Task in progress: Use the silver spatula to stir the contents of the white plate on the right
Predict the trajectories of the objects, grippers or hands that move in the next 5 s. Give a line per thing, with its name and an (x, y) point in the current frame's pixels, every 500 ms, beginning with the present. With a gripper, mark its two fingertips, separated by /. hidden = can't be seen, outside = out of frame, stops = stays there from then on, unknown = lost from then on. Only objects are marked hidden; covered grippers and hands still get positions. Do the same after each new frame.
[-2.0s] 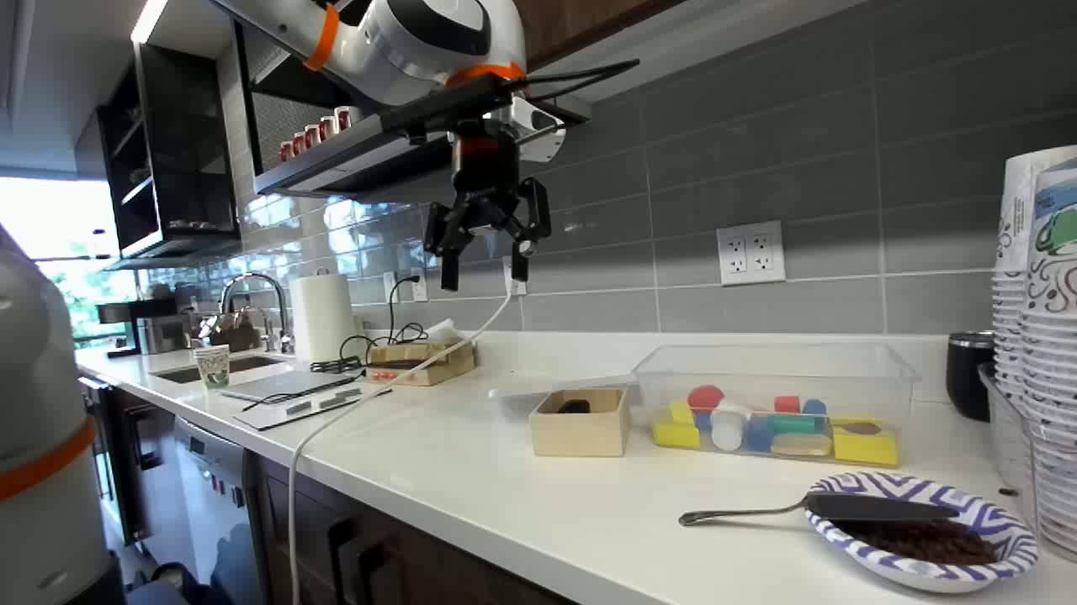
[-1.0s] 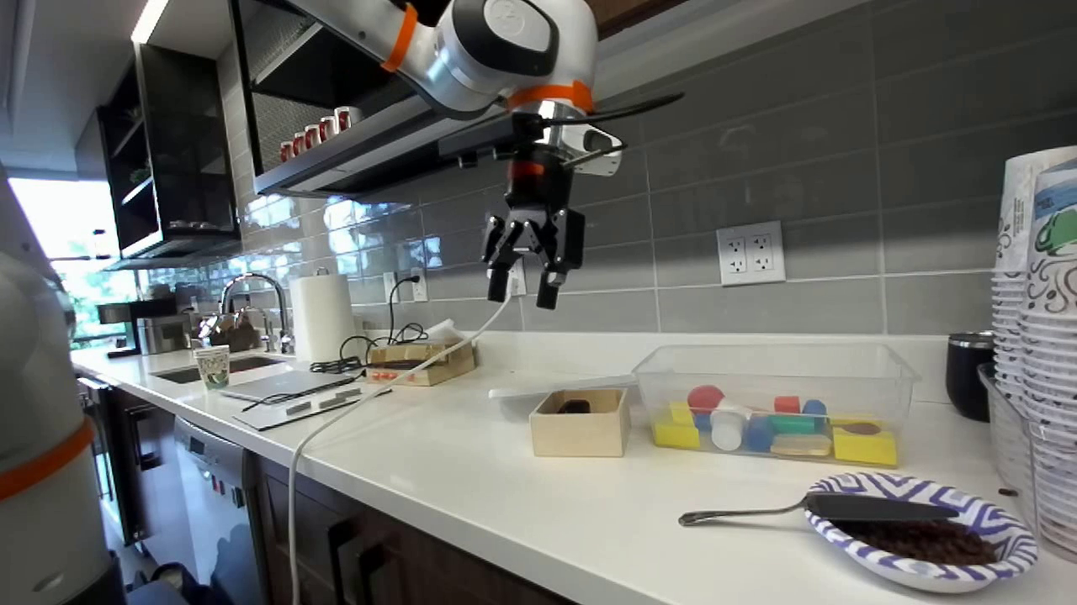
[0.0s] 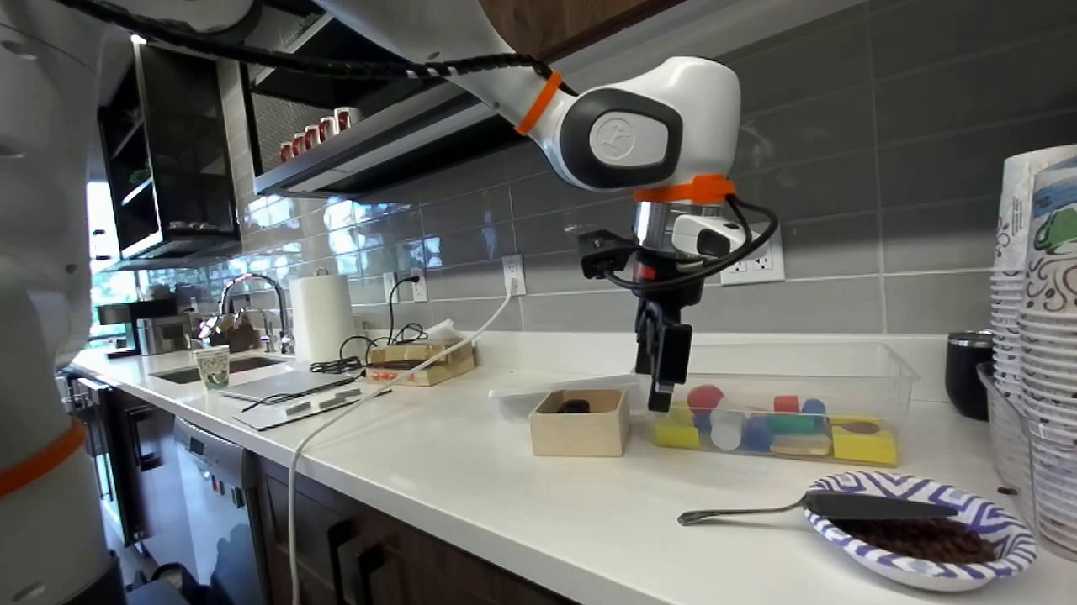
silver spatula: (830, 508) (830, 508) (830, 508) (830, 508) (830, 508) (831, 508) (834, 513) (826, 487) (803, 443) (770, 388) (783, 408)
gripper: (658, 410)/(643, 376) (709, 455)/(712, 414) (707, 512)/(731, 470) (709, 524)/(739, 486) (706, 536)/(738, 499) (722, 531)/(740, 507) (732, 524)/(736, 518) (725, 509)/(729, 504) (716, 431)/(719, 425) (683, 373)/(686, 367) (683, 384)/(686, 378)

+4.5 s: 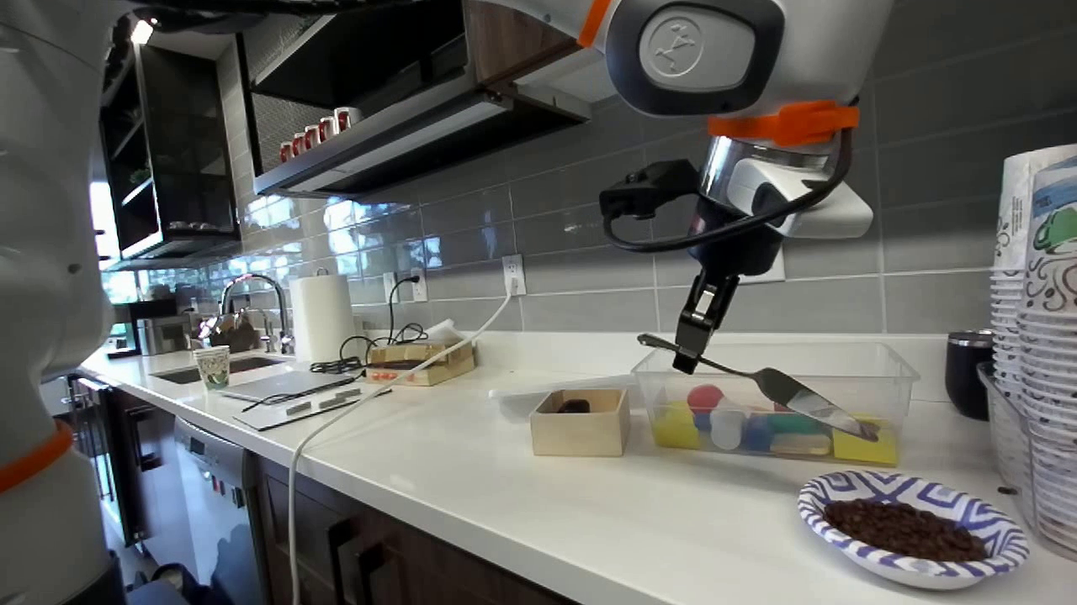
silver spatula: (767, 385) (784, 410) (800, 435) (813, 455) (805, 457) (788, 459) (801, 457) (800, 463) (800, 468) (797, 464) (798, 450)
blue-patterned white plate of beans: (912, 529) (919, 531) (927, 532) (933, 533) (932, 534) (926, 533) (925, 535) (929, 535) stops
gripper: (682, 371)/(685, 365) (684, 387)/(687, 380) (716, 420)/(719, 413) (737, 425)/(740, 418) (733, 424)/(737, 419) (702, 418)/(706, 414) (739, 425)/(743, 419) (767, 440)/(770, 435) (734, 447)/(738, 442) (714, 434)/(718, 429) (719, 419)/(722, 415)

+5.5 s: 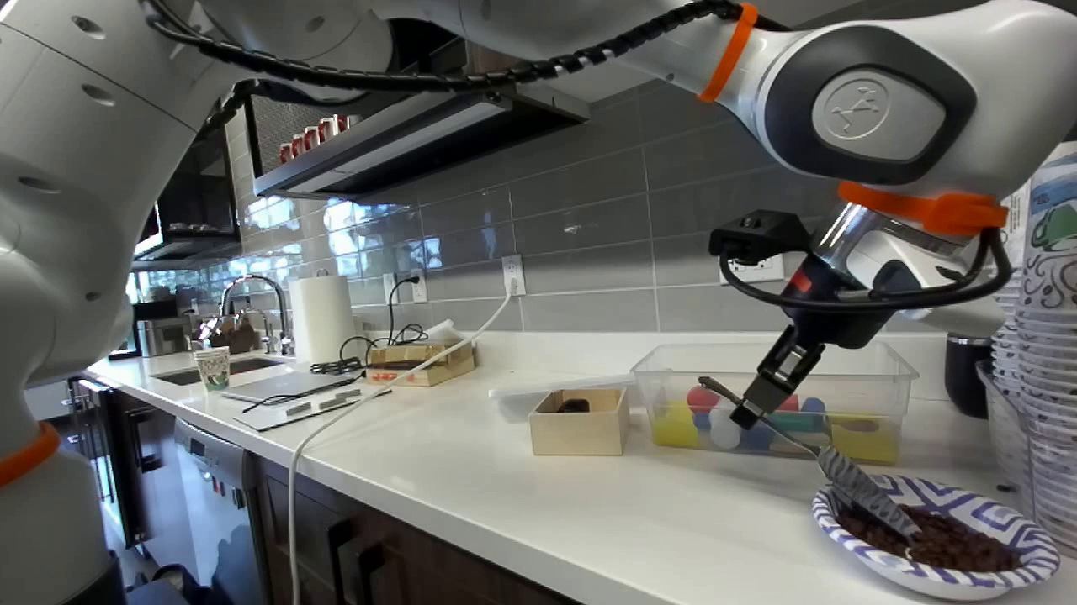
silver spatula: (818, 455) (830, 468) (800, 463) (788, 454) (813, 463) (838, 473) (791, 467) (776, 452) (795, 454) (820, 469) (838, 484)
blue-patterned white plate of beans: (936, 536) (936, 536) (931, 535) (923, 533) (926, 535) (929, 536) (926, 535) (911, 533) (910, 533) (914, 534) (921, 536)
gripper: (739, 425)/(742, 420) (760, 440)/(764, 434) (711, 427)/(714, 422) (706, 415)/(709, 410) (738, 424)/(740, 418) (760, 442)/(763, 437) (713, 433)/(717, 428) (699, 417)/(702, 413) (720, 420)/(724, 416) (751, 435)/(756, 431) (754, 461)/(758, 457)

